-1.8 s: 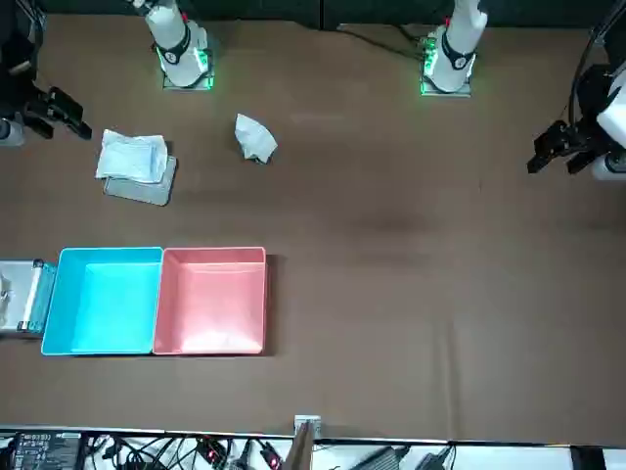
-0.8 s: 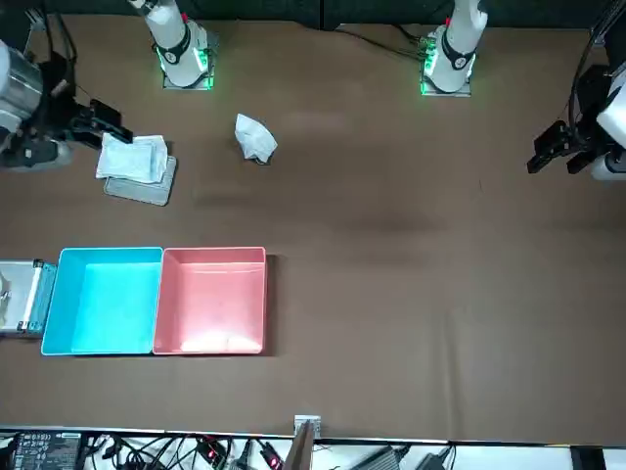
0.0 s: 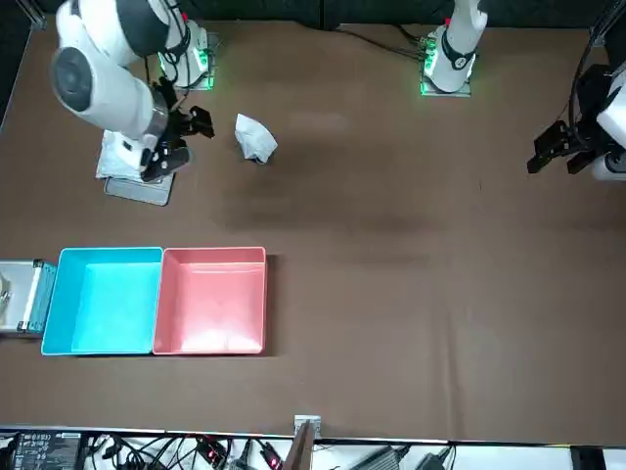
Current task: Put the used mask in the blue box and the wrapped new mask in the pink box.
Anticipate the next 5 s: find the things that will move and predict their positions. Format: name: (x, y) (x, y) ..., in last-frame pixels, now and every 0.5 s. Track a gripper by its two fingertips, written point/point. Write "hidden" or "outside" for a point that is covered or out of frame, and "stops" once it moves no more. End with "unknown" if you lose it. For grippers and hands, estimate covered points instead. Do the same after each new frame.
crumpled used mask: (255, 138) (255, 138) (255, 138) (255, 138) (255, 138) (255, 138) (256, 139) (254, 141) (245, 152) (228, 170) (193, 195)
left gripper: (211, 128)/(211, 137) (228, 123)/(225, 144) (243, 120)/(238, 147) (248, 122)/(248, 144) (249, 123)/(250, 145) (249, 126)/(250, 142) (248, 129)/(249, 137) (245, 131)/(246, 135) (234, 143)/(234, 147) (213, 160)/(212, 165) (180, 182)/(177, 189)

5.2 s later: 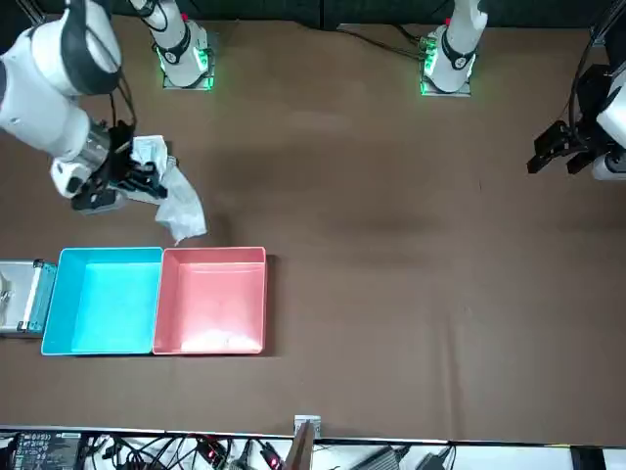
crumpled used mask: (179, 205) (143, 235) (113, 270) (114, 296) (119, 304) (115, 305) stops
left gripper: (167, 191)/(164, 198) (132, 219)/(129, 227) (102, 252)/(100, 260) (103, 279)/(101, 287) (106, 287)/(105, 295) (104, 281)/(103, 289) (106, 259)/(105, 267) (113, 220)/(113, 228) (129, 184)/(129, 192) (151, 158)/(151, 166) (166, 144)/(165, 154)

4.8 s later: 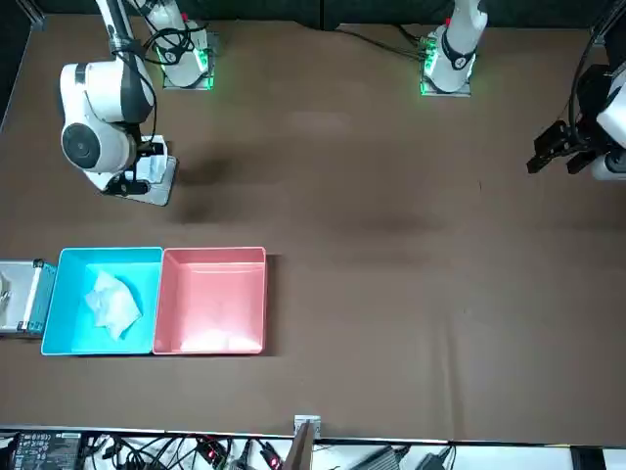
plastic-wrapped new mask: (132, 157) (132, 157) (132, 157) (132, 157) (131, 158) (130, 159) (128, 156) (127, 161) (125, 181) (128, 206) (150, 236)
left gripper: (162, 145)/(162, 153) (169, 143)/(168, 155) (169, 144)/(168, 159) (168, 147)/(166, 156) (163, 147)/(162, 153) (158, 146)/(158, 151) (145, 143)/(145, 149) (133, 142)/(133, 149) (125, 159)/(124, 166) (126, 184)/(124, 192) (151, 216)/(147, 225)

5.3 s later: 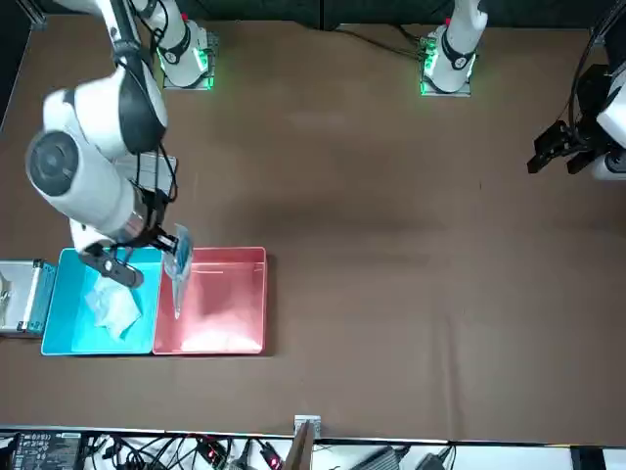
plastic-wrapped new mask: (179, 266) (201, 272) (206, 280) (207, 288) (209, 292) stops
left gripper: (178, 244)/(174, 253) (203, 258)/(199, 266) (215, 266)/(211, 275) (224, 273)/(220, 283) (209, 268)/(204, 278) (188, 260)/(183, 270) (164, 245)/(160, 256) (131, 218)/(129, 230) (106, 198)/(104, 209) (99, 183)/(98, 193) (93, 166)/(91, 176)

